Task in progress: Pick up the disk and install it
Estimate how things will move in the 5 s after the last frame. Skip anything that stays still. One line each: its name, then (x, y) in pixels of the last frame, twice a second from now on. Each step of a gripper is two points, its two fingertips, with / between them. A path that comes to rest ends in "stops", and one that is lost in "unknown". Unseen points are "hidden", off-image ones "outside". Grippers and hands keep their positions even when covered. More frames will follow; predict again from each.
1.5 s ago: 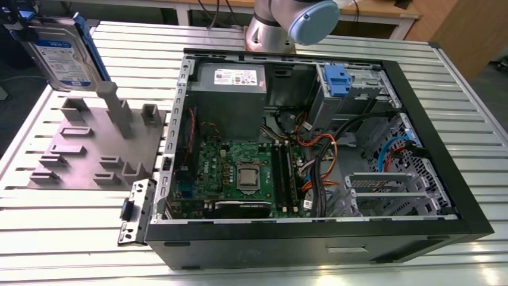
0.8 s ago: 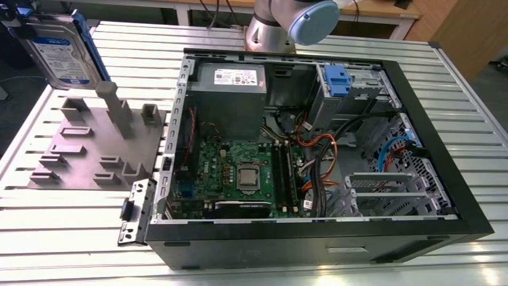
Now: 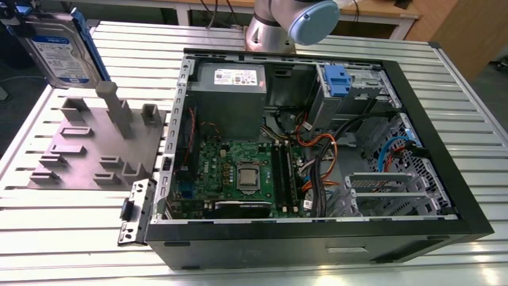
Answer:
gripper: (38, 26)/(30, 35) (37, 25)/(29, 35) (37, 25)/(29, 34) (36, 24)/(28, 33) (36, 23)/(27, 32) (35, 22)/(27, 31) (35, 21)/(26, 30) stops

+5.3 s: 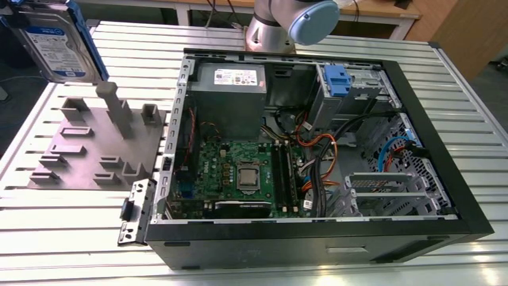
hard disk in blue caddy: (56, 41) (56, 40) (55, 40) (54, 39) (54, 38) (54, 37) (53, 36) (52, 35) stops
gripper: (32, 17)/(24, 26) (32, 16)/(23, 25) (31, 14)/(22, 24) (31, 14)/(22, 23) (30, 13)/(21, 22) (30, 13)/(21, 22) (29, 12)/(20, 21) (28, 9)/(18, 18) stops

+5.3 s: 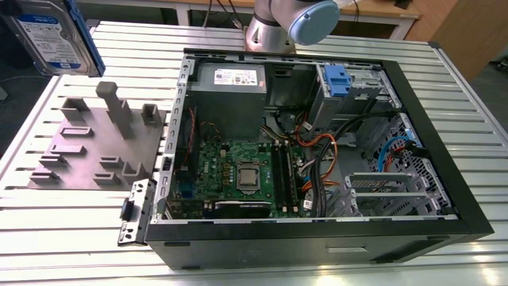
hard disk in blue caddy: (50, 31) (48, 28) (47, 25) (46, 24) (46, 22) (44, 19) stops
gripper: (25, 5)/(16, 14) (23, 0)/(13, 9) outside/(11, 7) outside/(11, 7) outside/(10, 4) outside/(7, 0) stops

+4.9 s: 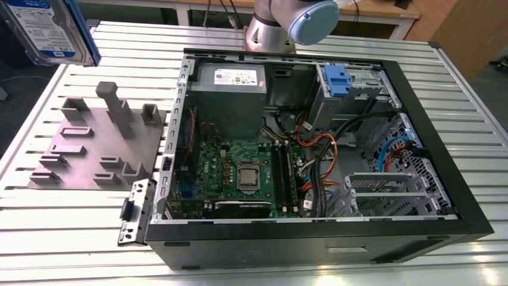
hard disk in blue caddy: (42, 17) (42, 15) (41, 14) (40, 12) (39, 11) (39, 10) (39, 10) (37, 7) (36, 6) stops

